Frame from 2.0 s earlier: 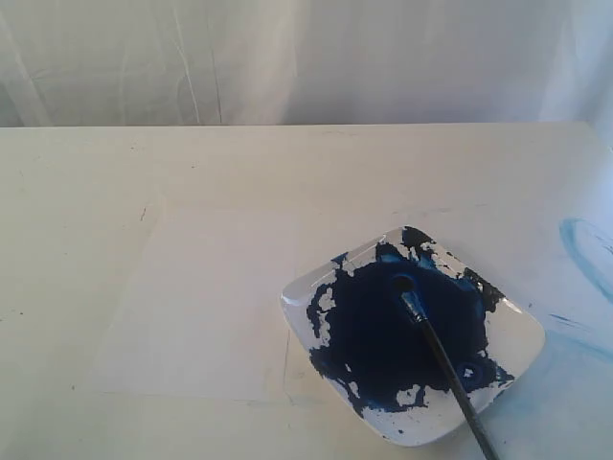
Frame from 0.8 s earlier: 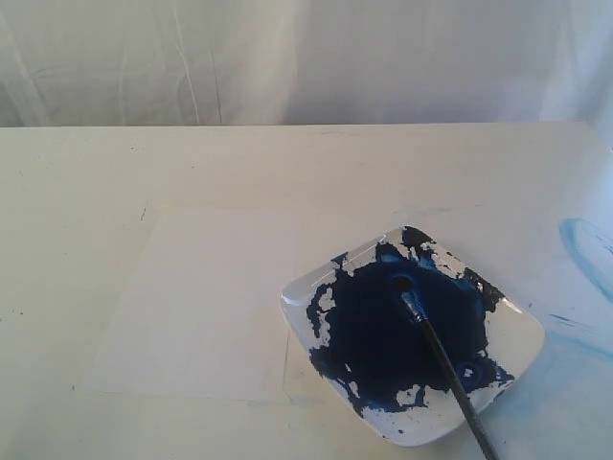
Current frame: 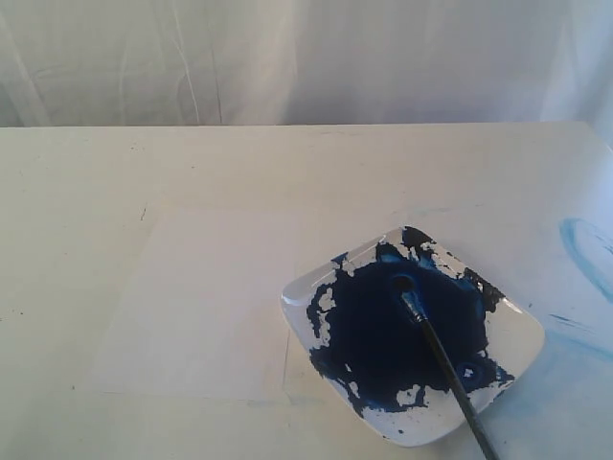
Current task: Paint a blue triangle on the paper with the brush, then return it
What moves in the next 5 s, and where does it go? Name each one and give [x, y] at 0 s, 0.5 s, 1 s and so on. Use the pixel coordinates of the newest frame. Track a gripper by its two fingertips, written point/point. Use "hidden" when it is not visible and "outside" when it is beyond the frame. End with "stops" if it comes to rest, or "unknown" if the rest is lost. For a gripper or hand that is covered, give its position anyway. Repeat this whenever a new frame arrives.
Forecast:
black-handled paintbrush: [450, 376] [450, 376] [450, 376] [450, 376] [453, 375] [459, 372] [466, 369] [477, 364] [491, 350] [496, 347] [496, 347]
robot's right gripper: outside [497, 326]/[497, 326] [441, 376]/[441, 376] outside outside outside outside [550, 456]/[550, 456] [571, 420]/[571, 420] [584, 375]/[584, 375] [490, 280]/[490, 280]

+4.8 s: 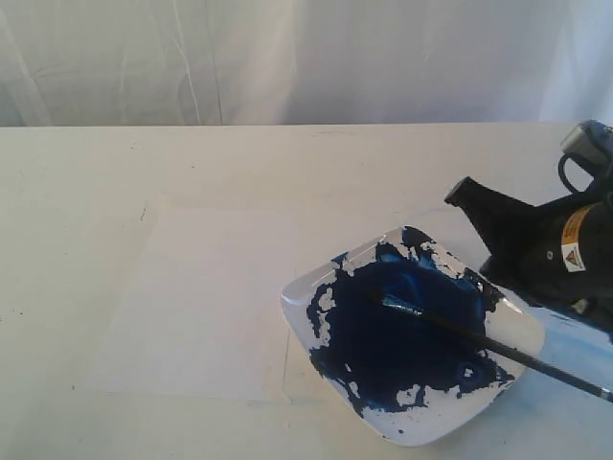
robot's right gripper: [488, 268]/[488, 268] [527, 351]/[527, 351] [553, 400]/[553, 400] [561, 350]/[577, 372] [551, 379]/[571, 428] [560, 355]/[567, 397] [575, 352]/[581, 393] [559, 351]/[566, 391] [560, 358]/[565, 397] [552, 363]/[557, 401] [545, 352]/[548, 389]

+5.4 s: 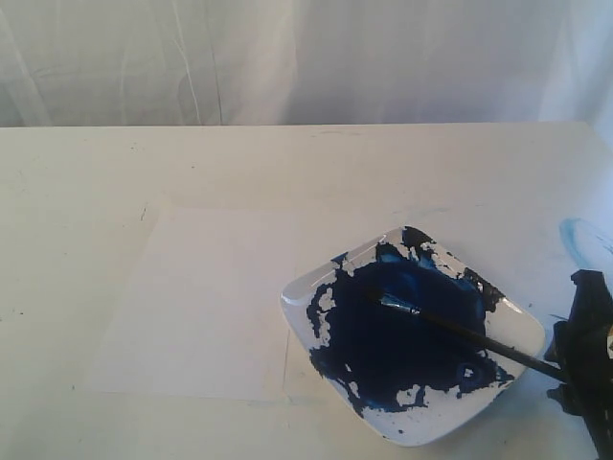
black-handled paintbrush: [494, 346] [493, 347] [484, 358] [478, 349] [479, 311] [490, 216] [485, 163] [470, 176] [453, 182] [442, 169] [442, 166]
robot's right gripper: [551, 358]/[555, 395] [552, 363]/[555, 390] [557, 368]/[559, 386] [550, 358]/[551, 371] [554, 320]/[554, 333] [540, 148]/[545, 157] [488, 113]/[496, 115] [459, 141]/[468, 137] [444, 155]/[452, 151] [424, 129]/[431, 124] [426, 132]/[433, 127]

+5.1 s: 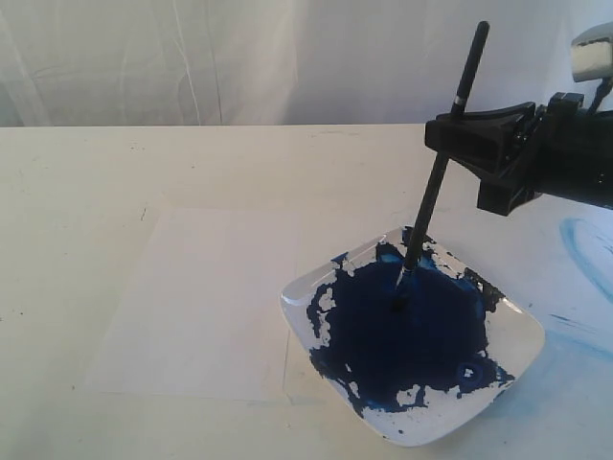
black-handled paintbrush: [442, 166] [439, 164] [436, 162] [433, 160] [432, 160] [432, 160] [432, 160] [432, 160] [433, 161] [432, 176] [430, 187]
robot's left gripper: outside outside outside [49, 300]/[52, 302] [58, 291]/[61, 292] [62, 289]/[64, 291] [63, 298]/[65, 299] [91, 310]/[94, 310] [114, 341]/[116, 341] [112, 353]/[115, 352] [113, 364]/[116, 363]
robot's right gripper: [426, 132]/[433, 127] [425, 132]/[432, 127] [424, 131]/[431, 126] [417, 126]/[423, 121] [417, 128]/[423, 122] [417, 128]/[423, 122] [417, 128]/[423, 122] [417, 128]/[423, 122] [417, 128]/[423, 122] [418, 143]/[425, 137] [415, 156]/[421, 151]

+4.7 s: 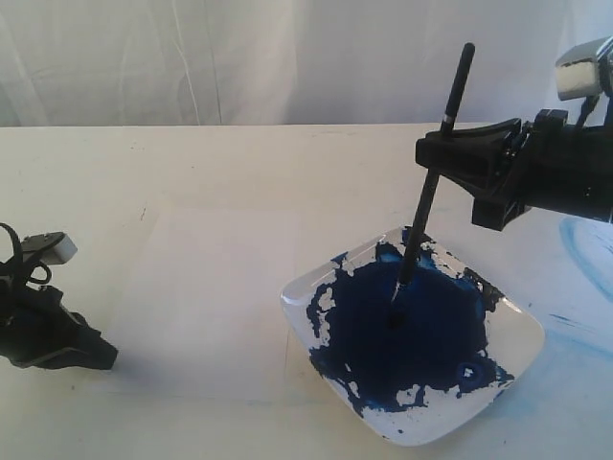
black-handled paintbrush: [431, 184] [429, 190] [365, 136] [269, 103] [199, 129] [183, 140] [193, 140] [208, 139] [223, 136] [242, 129] [224, 91]
robot's right gripper: [416, 151]/[423, 146] [415, 153]/[421, 148] [371, 93]/[377, 88] [245, 54]/[253, 50] [171, 91]/[178, 88] [168, 101]/[175, 98] [175, 111]/[183, 107] [181, 115]/[188, 111] [214, 105]/[221, 102] [233, 100]/[240, 96] [206, 64]/[212, 59]

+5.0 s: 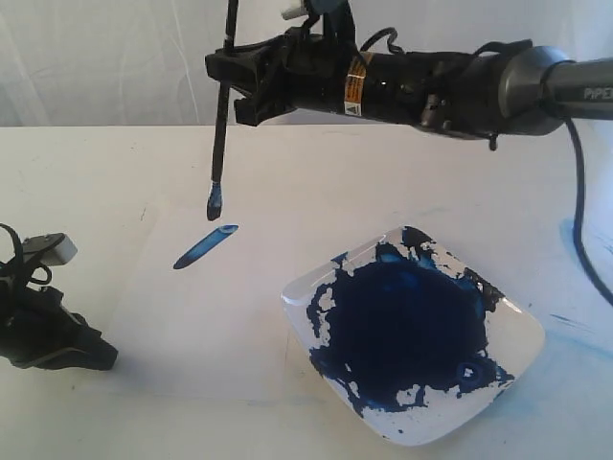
black-handled paintbrush: [224, 91] [179, 117] [178, 118] [188, 112] [196, 103] [202, 100] [197, 118] [191, 132] [183, 143] [185, 147] [186, 150]
robot's right gripper: [206, 64]/[212, 59] [152, 107]/[157, 99] [163, 42]/[172, 39] [170, 75]/[179, 72] [182, 68]/[193, 67] [191, 66]/[204, 65] [194, 68]/[206, 69] [186, 86]/[198, 86] [175, 97]/[187, 96] [175, 106]/[186, 106] [173, 110]/[185, 108]

